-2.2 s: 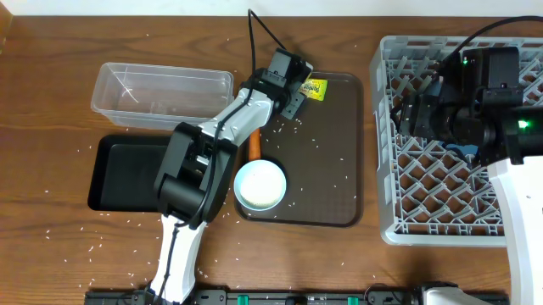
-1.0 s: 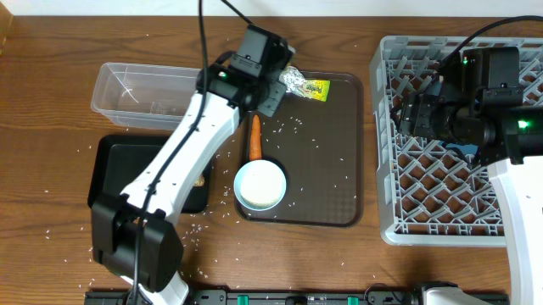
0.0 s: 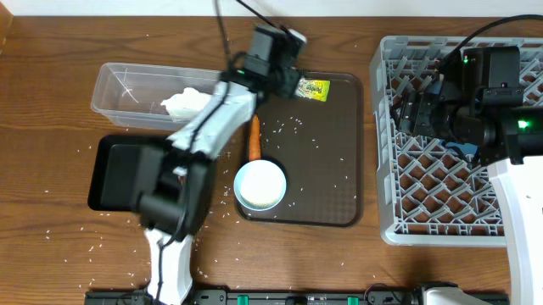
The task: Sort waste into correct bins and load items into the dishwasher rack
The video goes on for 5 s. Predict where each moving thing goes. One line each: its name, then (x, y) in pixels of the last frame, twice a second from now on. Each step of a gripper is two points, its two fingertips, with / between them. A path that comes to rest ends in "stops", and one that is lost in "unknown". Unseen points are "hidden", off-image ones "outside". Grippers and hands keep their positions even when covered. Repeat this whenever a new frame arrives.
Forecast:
yellow foil wrapper: (303, 84) (303, 85) (301, 93) (296, 105) (291, 116) (270, 108) (239, 95) (208, 82) (190, 99) (189, 111) (188, 111)
robot's left gripper: (283, 63)/(301, 76) (293, 78)/(305, 87) (300, 92)/(301, 93) (291, 102)/(292, 103) (269, 80)/(289, 97) (273, 117)/(281, 126) (262, 99)/(262, 100) (180, 90)/(181, 90) (157, 78)/(174, 91) (240, 98)/(254, 107) (247, 130)/(263, 136)

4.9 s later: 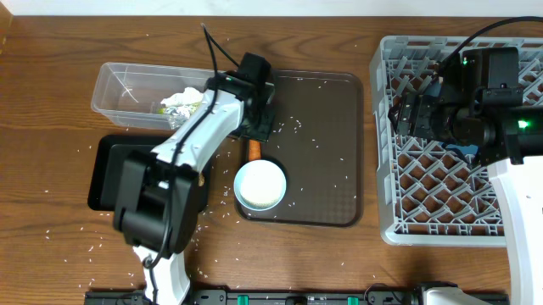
orange carrot: (255, 140) (255, 140) (258, 142) (219, 145) (180, 147) (156, 169) (154, 177) hidden (135, 187) stops
brown food scrap: (192, 178) (192, 178) (192, 178) (192, 178) (192, 178) (192, 178) (185, 191) (198, 194) hidden (198, 194) (198, 194)
robot's left gripper: (248, 127)/(264, 134) (250, 137)/(265, 142) (257, 141)/(264, 144) (250, 113)/(258, 116) (176, 133)/(184, 134) (150, 167)/(156, 163) (149, 171)/(171, 151) (205, 151)/(230, 152) (284, 172)/(302, 184) (281, 178)/(297, 185) (294, 184)/(304, 189)
robot's right gripper: (392, 113)/(432, 121) (392, 112)/(432, 120) (392, 112)/(432, 120) (392, 112)/(432, 120) (392, 113)/(432, 121) (392, 114)/(432, 122) (392, 115)/(432, 123) (392, 110)/(432, 119) (422, 93)/(460, 111) stops

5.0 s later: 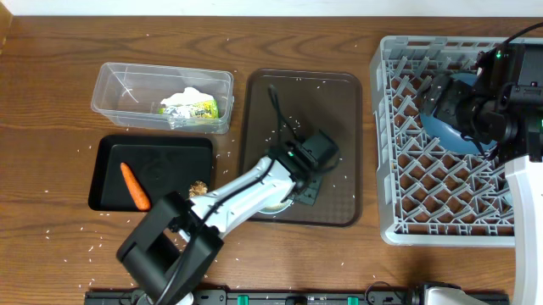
small light blue bowl: (270, 188) (274, 182) (231, 177) (187, 171) (163, 166) (165, 155) stops
white rice: (270, 190) hidden hidden (165, 169) (157, 174) (160, 181) (166, 186) stops
robot's left gripper: (294, 184)/(304, 189) (297, 187)/(298, 188) (291, 155)/(292, 155) (202, 137)/(203, 137) (169, 156)/(169, 156) (170, 150)/(171, 150) (171, 152)/(172, 152) stops

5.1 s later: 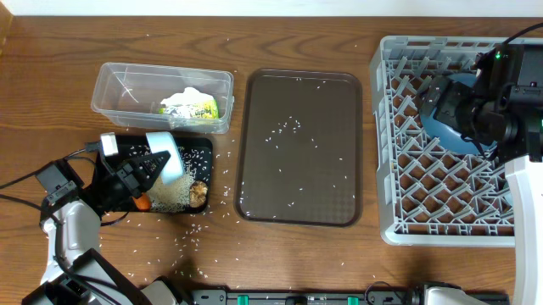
small light blue bowl: (165, 158) (163, 159) (162, 157) (165, 152) (168, 152) (172, 154) (181, 151) (230, 124) (279, 97) (357, 68) (401, 85)
robot's left gripper: (170, 154)/(170, 154) (167, 158)/(167, 158) (166, 149)/(167, 149) (170, 147)/(171, 147) (182, 143)/(182, 144) (187, 133)/(187, 133) (178, 143)/(179, 143) (195, 138)/(196, 138) (260, 88)/(260, 88) (370, 56)/(370, 56) (412, 79)/(412, 79)
robot's right gripper: (420, 96)/(461, 116) (421, 95)/(461, 114) (421, 94)/(461, 113) (421, 92)/(462, 112) (421, 92)/(461, 111) (421, 96)/(462, 112) (421, 95)/(463, 112) (421, 94)/(463, 111) (472, 92)/(512, 116) (478, 102)/(517, 130) (475, 109)/(514, 137)

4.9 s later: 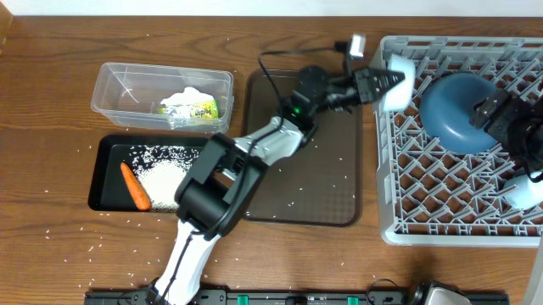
small light blue bowl: (399, 83) (411, 95) (406, 97) (400, 99) stops
robot's left gripper: (408, 74)/(409, 74) (418, 81)/(418, 81) (414, 87)/(415, 87) (394, 83)/(407, 76) (355, 66)/(367, 59) (279, 66)/(309, 58) (124, 107)/(182, 106) (77, 153)/(144, 147) stops
robot's right gripper: (475, 108)/(514, 136) (473, 113)/(512, 141) (473, 113)/(512, 142) (474, 114)/(513, 142) (472, 113)/(510, 141) (446, 106)/(483, 124) (418, 121)/(471, 115) (420, 158)/(476, 148) (419, 174)/(475, 168) (427, 169)/(492, 150) (395, 194)/(447, 176)

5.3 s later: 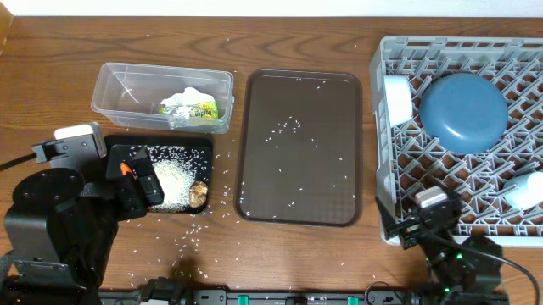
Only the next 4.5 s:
robot's left gripper: (75, 153)/(142, 147) (75, 153)/(142, 147) (75, 153)/(142, 147) (74, 152)/(141, 146) (108, 137)/(167, 135) (128, 173)/(179, 169) (146, 173)/(191, 171) stops
robot's right gripper: (378, 199)/(423, 179) (371, 193)/(415, 173) stops

